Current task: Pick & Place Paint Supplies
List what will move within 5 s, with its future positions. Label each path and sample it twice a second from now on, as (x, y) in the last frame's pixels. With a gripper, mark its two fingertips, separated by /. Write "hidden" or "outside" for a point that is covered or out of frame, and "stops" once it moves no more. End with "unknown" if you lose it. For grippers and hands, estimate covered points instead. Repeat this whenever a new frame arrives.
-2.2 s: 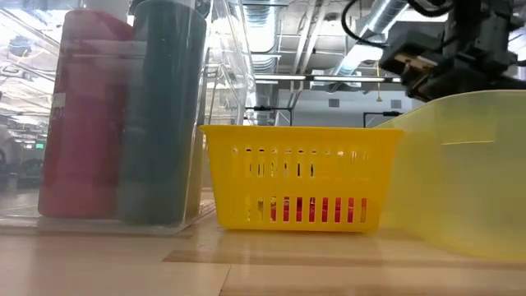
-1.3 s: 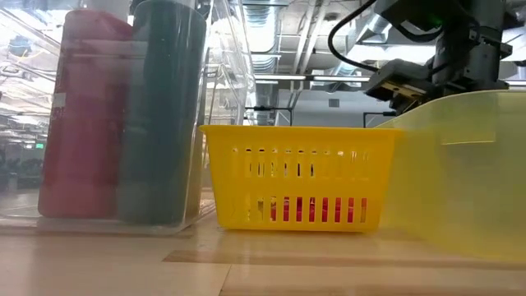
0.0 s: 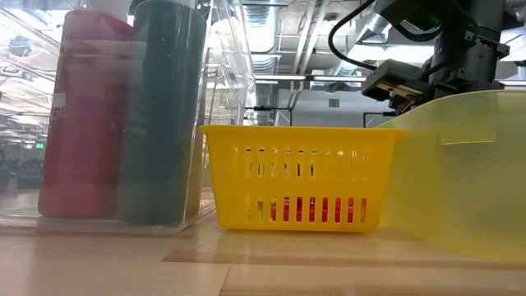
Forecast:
robot's right gripper: (438, 180)/(445, 182) (406, 149)/(411, 152) (374, 115)/(377, 118) (356, 109)/(359, 111) (332, 85)/(335, 88) (336, 100)/(338, 102) (336, 96)/(342, 103) (336, 78)/(339, 87) (345, 85)/(348, 94) (338, 120)/(348, 128) (345, 159)/(359, 164)

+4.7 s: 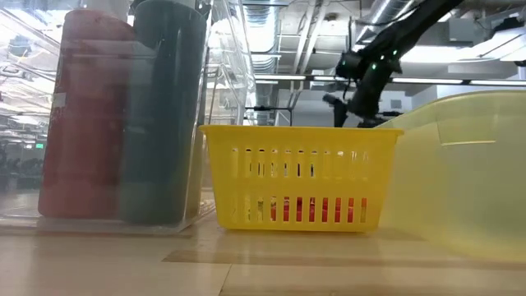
robot's right gripper: (335, 138)/(347, 145) (348, 168)/(361, 171) (353, 181)/(366, 184) (353, 180)/(366, 184) (345, 180)/(358, 183) (342, 180)/(355, 183) (337, 187)/(352, 190) (336, 189)/(349, 191) (342, 190)/(345, 191) (339, 191)/(340, 191) (335, 190)/(335, 190)

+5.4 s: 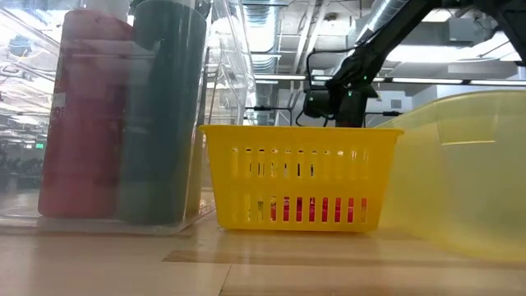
black-handled paintbrush: hidden hidden hidden hidden hidden hidden hidden (433, 71) (473, 50) (504, 34) (505, 51)
robot's left gripper: (237, 5)/outside (237, 5)/outside (237, 5)/outside (237, 6)/outside (237, 6)/outside (237, 6)/outside (236, 11)/outside (236, 11)/outside (237, 9)/outside outside outside
robot's right gripper: (336, 186)/(336, 186) (346, 185)/(346, 185) (359, 185)/(359, 185) (368, 183)/(368, 183) (394, 163)/(394, 163) (420, 150)/(420, 150) (433, 130)/(433, 130) (432, 84)/(432, 84) (495, 38)/(495, 38) outside outside

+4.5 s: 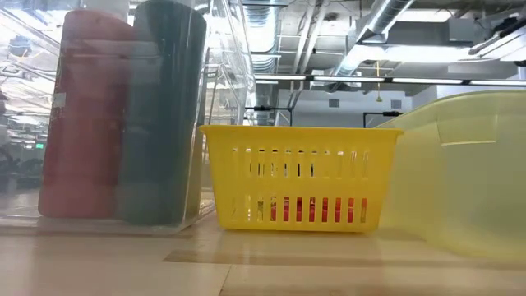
black-handled paintbrush: (505, 33) (505, 53) (450, 13) (464, 61) (475, 79) hidden hidden hidden hidden hidden hidden
robot's right gripper: outside outside outside (500, 45)/(500, 45) (509, 69)/(509, 69) (490, 151)/(490, 151) (517, 163)/(517, 163) (495, 161)/(495, 161) (512, 175)/(512, 175) (507, 206)/(507, 206) (514, 206)/(518, 207)

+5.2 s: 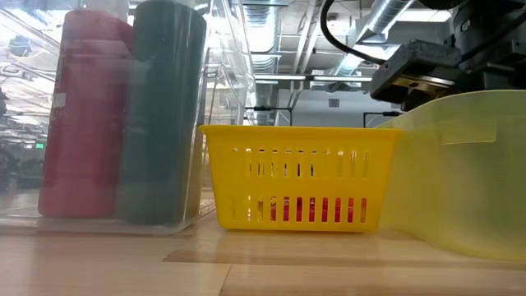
robot's left gripper: outside outside outside outside outside outside outside outside outside outside (239, 29)/(247, 20)
robot's right gripper: (514, 206)/(524, 208) (513, 203)/(524, 205) (486, 175)/(496, 177) (428, 84)/(435, 89) (346, 55)/(349, 59) (308, 4)/(308, 5) outside (340, 20)/(340, 20) (348, 42)/(348, 42) (357, 53)/(357, 53) (356, 51)/(356, 52)

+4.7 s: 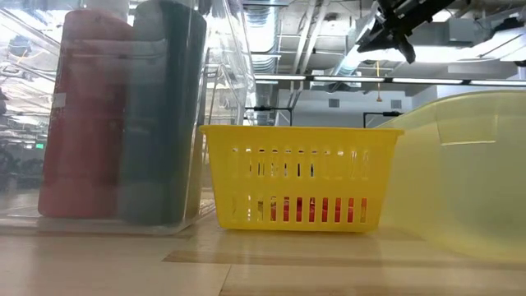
robot's left gripper: (249, 0)/outside (236, 45)/(245, 35) (272, 34)/(280, 25) (312, 54)/(319, 43) (333, 80)/(339, 73) (330, 103)/(334, 97) (331, 133)/(336, 129) (323, 148)/(327, 145) (322, 150)/(326, 147) (315, 179)/(319, 177) (317, 174)/(322, 173)
robot's right gripper: (357, 52)/(357, 53) (355, 50)/(356, 51) (351, 42)/(351, 43) (357, 21)/(357, 22) (365, 9)/(365, 9) (365, 14)/(366, 15) stops

